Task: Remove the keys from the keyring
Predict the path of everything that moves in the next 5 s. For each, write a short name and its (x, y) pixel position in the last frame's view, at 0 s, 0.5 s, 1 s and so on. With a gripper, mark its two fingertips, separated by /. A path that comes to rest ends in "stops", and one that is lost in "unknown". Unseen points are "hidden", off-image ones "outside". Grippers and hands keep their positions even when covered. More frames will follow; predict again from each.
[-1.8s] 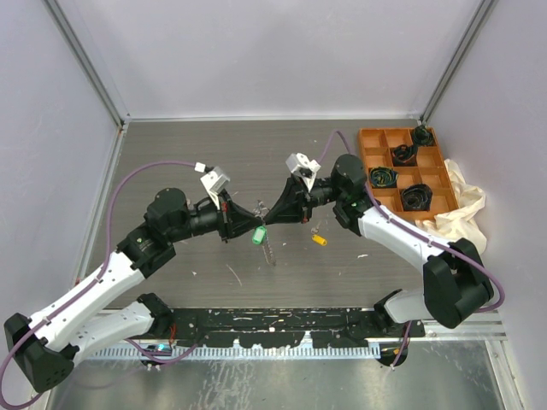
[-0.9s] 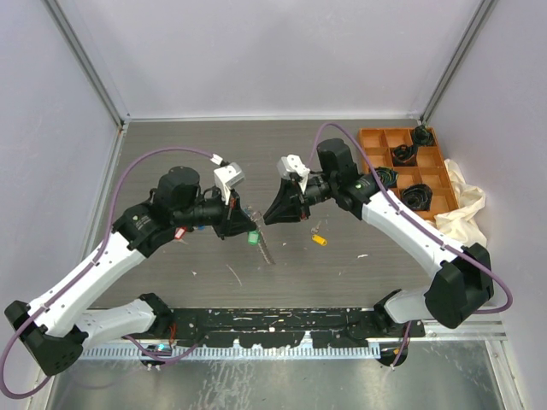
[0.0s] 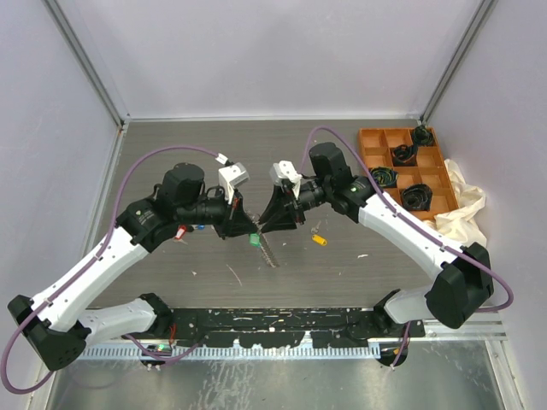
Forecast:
large metal keyring with blue handle: (263, 240) (262, 238) (258, 227) (259, 211) (268, 199) (274, 197) (271, 198) (268, 199) (267, 201) (267, 202) (270, 207)
key with green tag: (255, 238) (257, 242) (253, 229) (253, 206) (259, 188) (263, 187) (262, 190) (260, 193) (259, 195) (258, 197) (261, 201)
robot's left gripper: (256, 227)/(257, 228) (257, 228)/(257, 229) (244, 218)/(252, 227) (244, 199)/(250, 206) (241, 198)/(249, 208) (242, 178)/(246, 184) (252, 180)/(253, 183) (257, 178)/(257, 181) (263, 179)/(263, 181) (266, 180)/(266, 182) (267, 184)/(267, 184)
robot's right gripper: (261, 230)/(258, 222) (260, 225)/(260, 225) (260, 219)/(260, 219) (256, 192)/(256, 192) (273, 176)/(273, 176) (273, 176)/(273, 176) (272, 176)/(272, 176) (270, 178)/(270, 178) (270, 181)/(270, 181) stops

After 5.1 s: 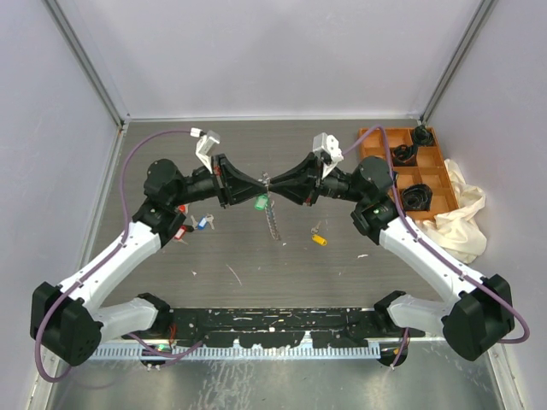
large metal keyring with blue handle: (271, 208) (266, 220) (267, 234) (267, 231) (265, 228) (263, 233) (265, 242) (264, 244) (267, 240) (265, 244) (268, 246)
key with green tag: (262, 202) (259, 212) (260, 224) (262, 227) (261, 228) (259, 230) (258, 235) stops
robot's left gripper: (266, 187)/(266, 187) (263, 202)/(263, 203) (263, 212)/(263, 213) (267, 217)/(267, 218) (265, 218)/(265, 219) (263, 220)/(264, 221) stops
robot's right gripper: (269, 187)/(270, 180) (278, 198)/(277, 181) (271, 218)/(269, 210) (267, 216)/(266, 208) (265, 213)/(265, 213) (268, 212)/(268, 212) (268, 212)/(268, 210) (276, 219)/(273, 207) (272, 228)/(269, 213) (267, 230)/(265, 222) (266, 226)/(266, 226)

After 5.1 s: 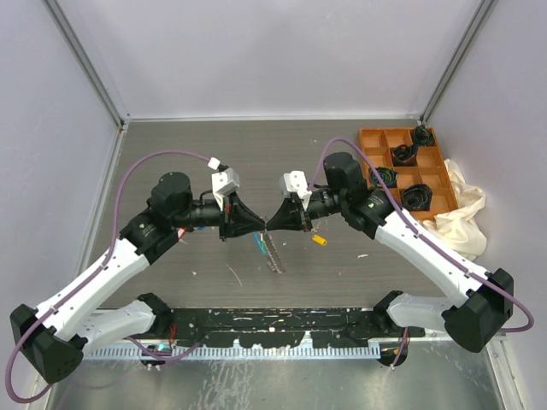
large metal keyring with blue handle: (268, 246) (265, 238) (262, 233) (260, 230) stops
key with green tag: (262, 237) (261, 237) (257, 225) stops
robot's left gripper: (264, 222)/(265, 225) (246, 223)/(251, 232) (244, 223)/(249, 226) (250, 217)/(253, 218) (250, 214)/(252, 215) (255, 216)/(256, 216) (251, 217)/(252, 219) (254, 218)/(256, 220) (256, 215)/(256, 216) stops
robot's right gripper: (266, 226)/(266, 226) (266, 226)/(266, 226) (261, 218)/(261, 218) (259, 213)/(259, 213) (261, 213)/(261, 213) (263, 213)/(263, 212) (264, 212)/(264, 212) (263, 212)/(263, 212) (263, 212)/(263, 212) (264, 209)/(264, 209) (267, 204)/(267, 204)

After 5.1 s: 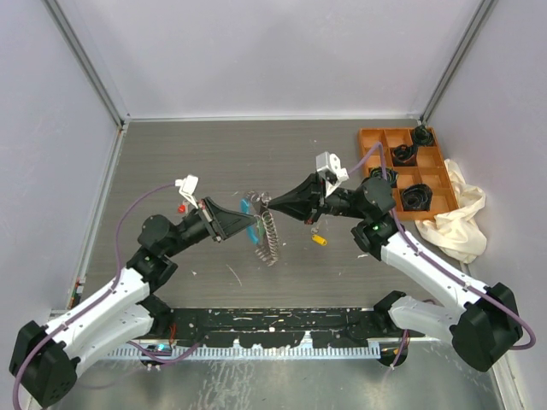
large metal keyring with blue handle: (260, 228) (275, 213) (278, 201) (278, 180) (267, 167) (234, 173) (224, 179) stops
key with green tag: (259, 227) (217, 225) (203, 210) stops
robot's left gripper: (254, 216)/(254, 216) (212, 216)/(213, 216) (192, 206)/(196, 197) (172, 184)/(185, 166) (175, 198)/(192, 186) (176, 215)/(194, 203) (173, 219)/(193, 208) (173, 210)/(193, 201) (167, 163)/(184, 161) (159, 143)/(179, 150) (161, 147)/(184, 154)
robot's right gripper: (269, 202)/(269, 202) (277, 199)/(277, 199) (281, 180)/(281, 180) (280, 160)/(280, 160) (268, 145)/(268, 145) (220, 160)/(220, 160) (216, 159)/(217, 156) (215, 175)/(226, 154) (288, 116)/(312, 95) (347, 113)/(384, 96) (374, 112)/(419, 95)

